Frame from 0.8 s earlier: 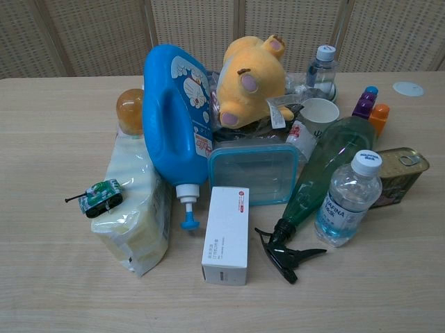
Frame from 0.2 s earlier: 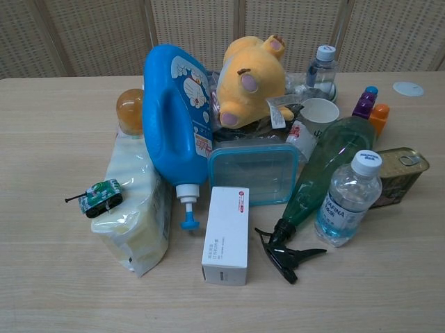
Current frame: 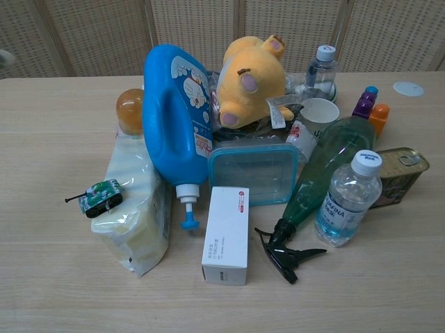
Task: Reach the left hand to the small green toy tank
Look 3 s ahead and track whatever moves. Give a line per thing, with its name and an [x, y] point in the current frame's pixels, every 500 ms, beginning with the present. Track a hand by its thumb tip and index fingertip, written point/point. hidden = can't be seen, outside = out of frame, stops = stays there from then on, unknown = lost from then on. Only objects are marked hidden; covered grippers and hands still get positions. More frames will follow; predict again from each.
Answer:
small green toy tank: [101, 198] [101, 198] [101, 198] [101, 198] [100, 193] [92, 172] [49, 78]
left robot hand: [0, 139]/[14, 61] [0, 189]/[75, 133] [40, 209]/[107, 154] [74, 222]/[126, 175] [88, 217]/[122, 181] [83, 196]/[115, 160] [42, 105]/[68, 65]

